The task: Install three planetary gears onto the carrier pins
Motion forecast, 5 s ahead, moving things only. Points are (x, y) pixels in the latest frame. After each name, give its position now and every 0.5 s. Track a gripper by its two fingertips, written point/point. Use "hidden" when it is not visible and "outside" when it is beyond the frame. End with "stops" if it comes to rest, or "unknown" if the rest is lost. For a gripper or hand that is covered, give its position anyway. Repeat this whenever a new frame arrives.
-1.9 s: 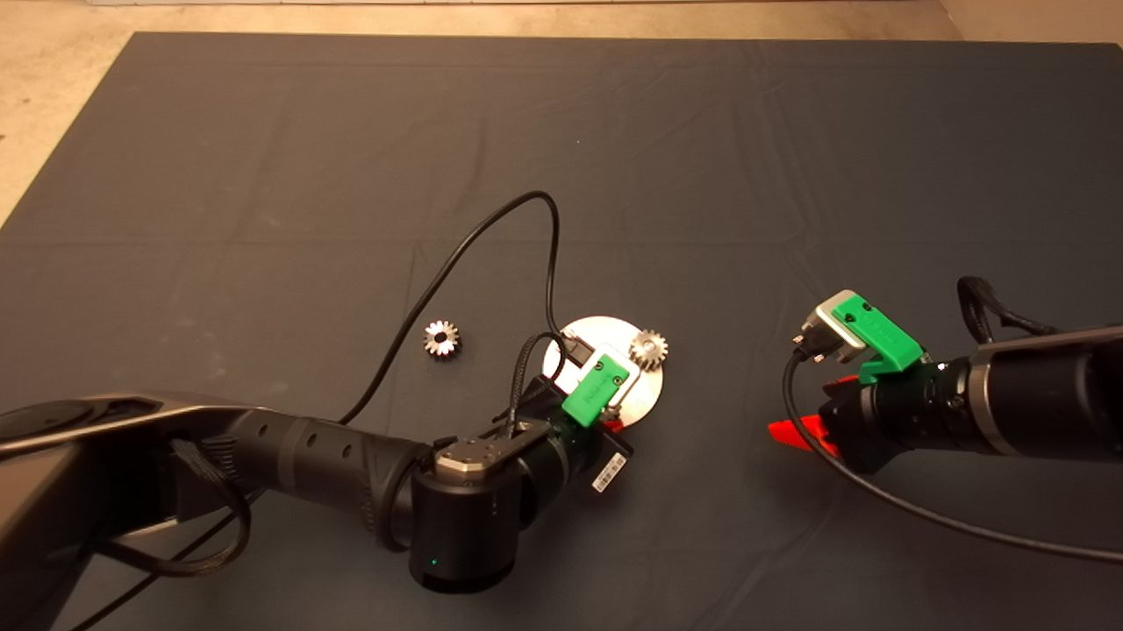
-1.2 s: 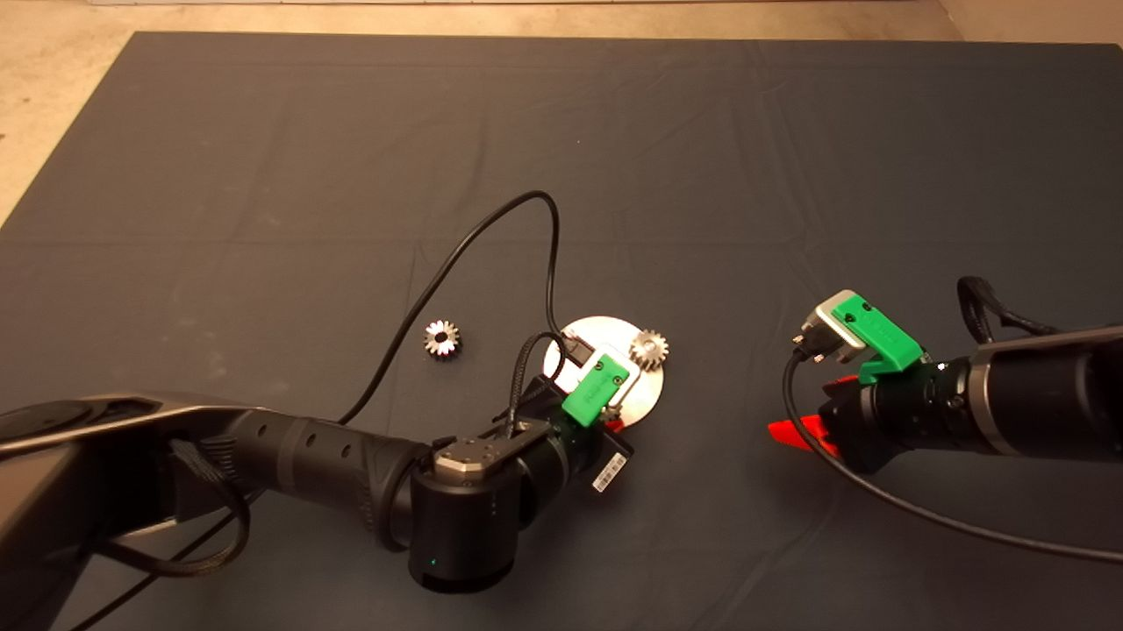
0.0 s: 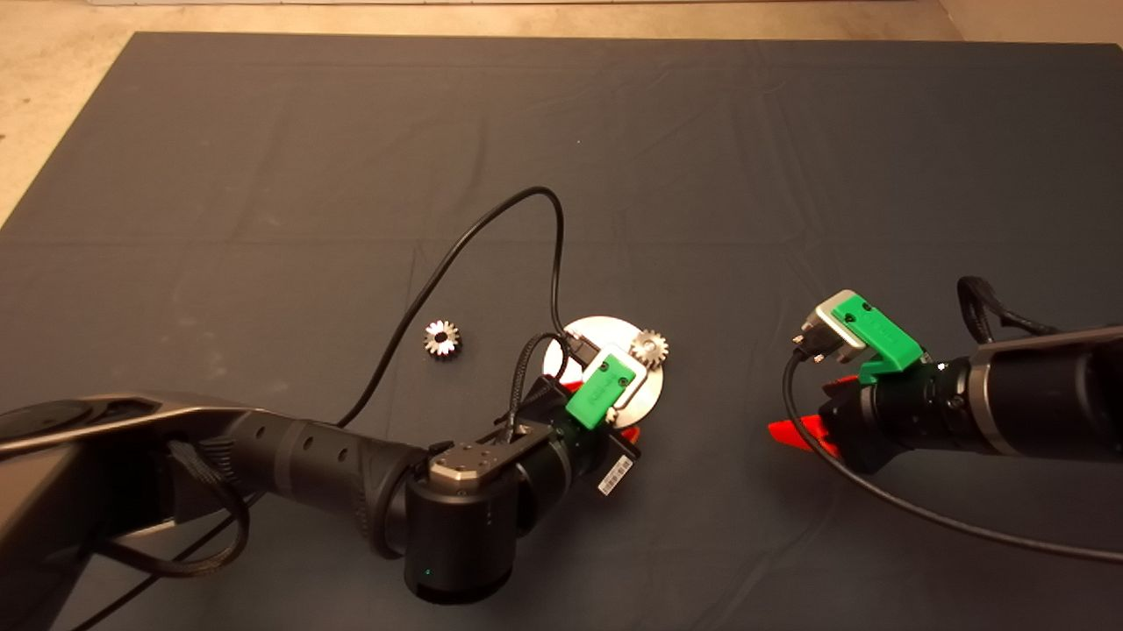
robot's left gripper: (591, 393)/(630, 425) (590, 400)/(639, 441) (517, 388)/(565, 429) (468, 359)/(516, 400) (450, 336)/(495, 371) (439, 317)/(484, 351) (426, 302)/(472, 337) (420, 301)/(465, 336) (426, 305)/(471, 340) (423, 320)/(467, 354) (426, 321)/(469, 354)

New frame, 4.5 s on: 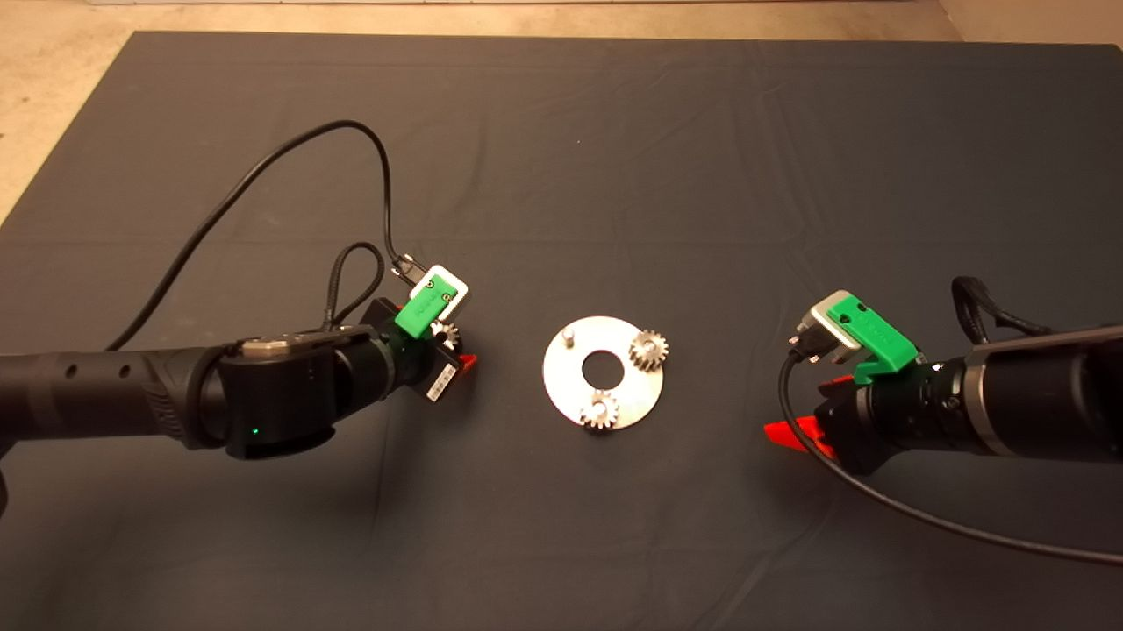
small silver gear: (442, 338) (442, 338) (442, 338) (442, 338) (442, 338) (441, 338) (439, 337) (435, 339) (460, 327) (498, 334) (507, 331)
robot's left gripper: (423, 320)/(467, 354) (426, 323)/(469, 355) (427, 329)/(469, 360) (433, 328)/(468, 354) (428, 329)/(459, 352) (432, 332)/(456, 349) (430, 333)/(451, 348) (429, 341)/(447, 355) (451, 322)/(468, 336) (492, 331)/(508, 345) (504, 326)/(520, 340)
robot's right gripper: (772, 425)/(820, 392) (772, 425)/(820, 392) (772, 425)/(820, 392) (772, 425)/(820, 392) (772, 425)/(820, 392) (772, 425)/(820, 392) (745, 403)/(793, 371) (709, 410)/(755, 378) (722, 406)/(769, 375) (744, 417)/(791, 385) (769, 418)/(817, 387)

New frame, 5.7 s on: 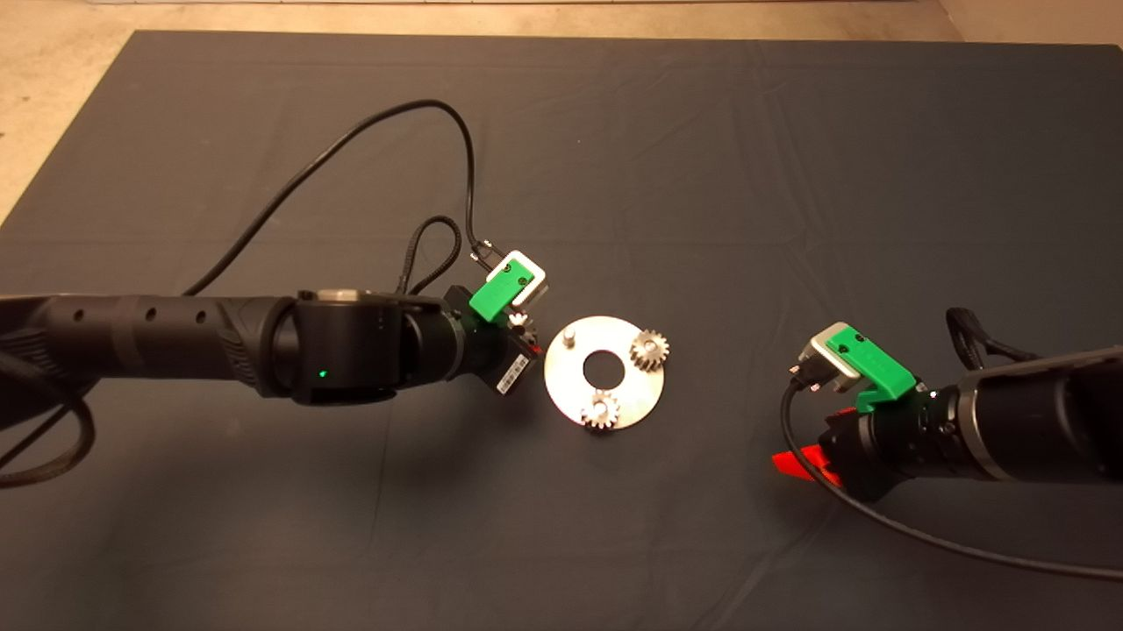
small silver gear: (518, 328) (537, 320) (556, 315) (560, 327) (564, 342) (565, 336) (567, 331) (568, 325) (571, 329) stops
robot's left gripper: (512, 329)/(528, 342) (546, 318)/(562, 332) (548, 321)/(564, 335) (552, 320)/(568, 335) (558, 334)/(574, 349) (559, 328)/(574, 342) (556, 324)/(571, 338) (563, 319)/(578, 333) (563, 320)/(578, 334) (566, 328)/(581, 342) (574, 328)/(589, 342)

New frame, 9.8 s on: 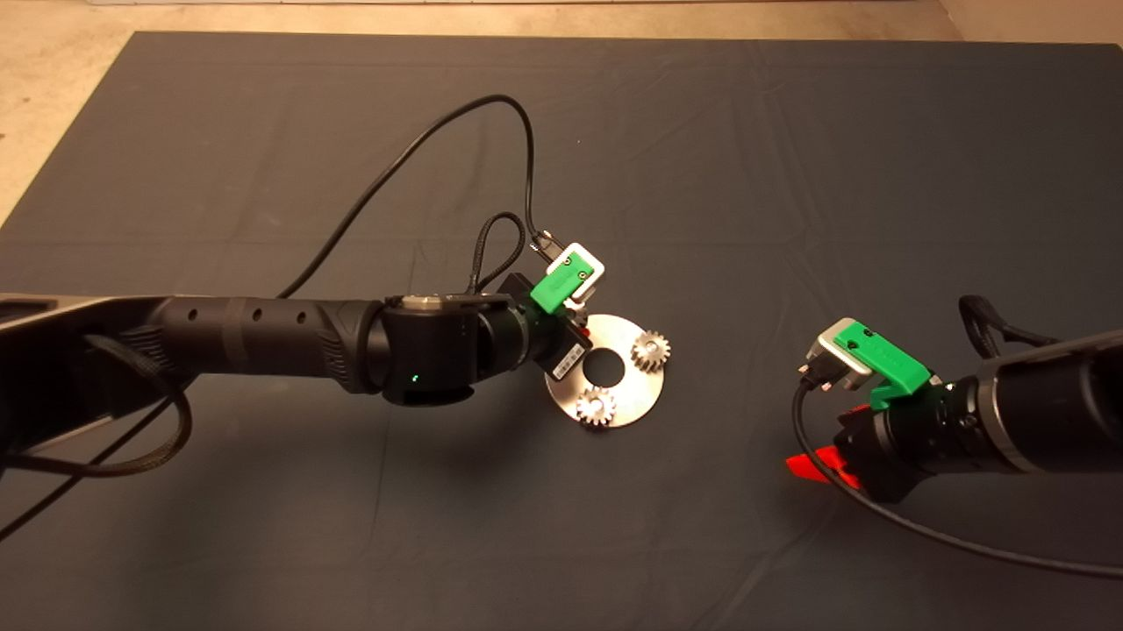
robot's right gripper: (795, 462)/(841, 425) (796, 456)/(842, 420) (796, 455)/(842, 418) (797, 438)/(844, 402) stops

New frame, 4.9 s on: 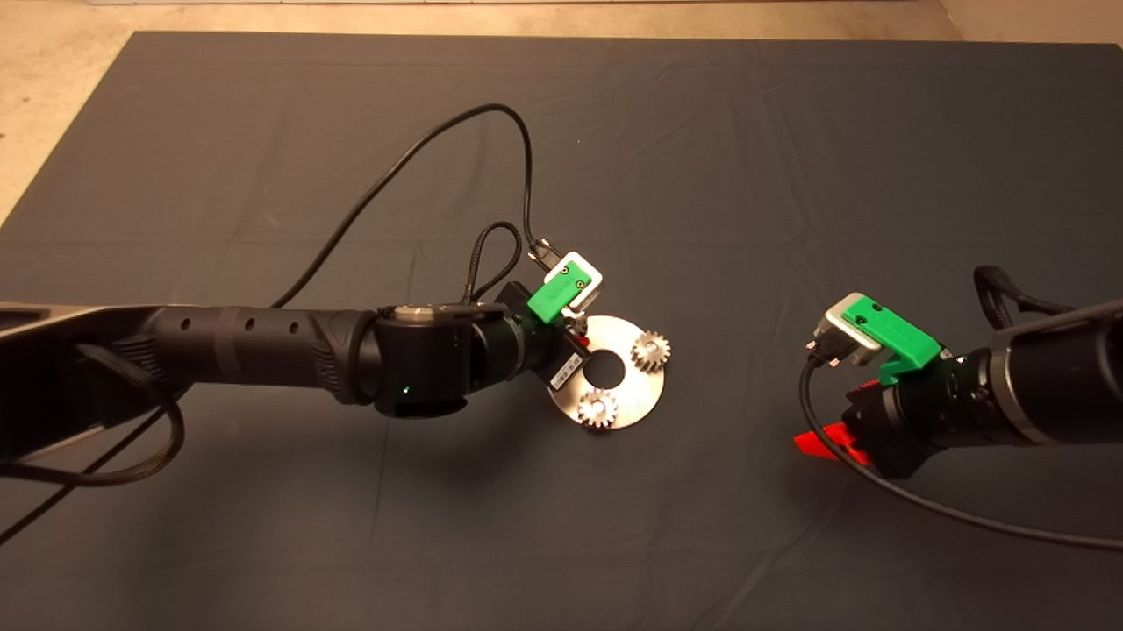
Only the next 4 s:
robot's left gripper: (564, 320)/(579, 334) (564, 319)/(579, 333) (564, 320)/(579, 333) (563, 319)/(579, 334) (561, 317)/(582, 336) (559, 318)/(580, 337) (543, 346)/(571, 373) (502, 378)/(534, 407) (451, 464)/(491, 487)
robot's right gripper: (803, 439)/(849, 402) (803, 439)/(849, 402) (803, 439)/(849, 402) (803, 439)/(849, 402) (803, 439)/(849, 402) (804, 439)/(849, 402) (808, 425)/(855, 390) (748, 456)/(788, 411) (714, 503)/(760, 456)

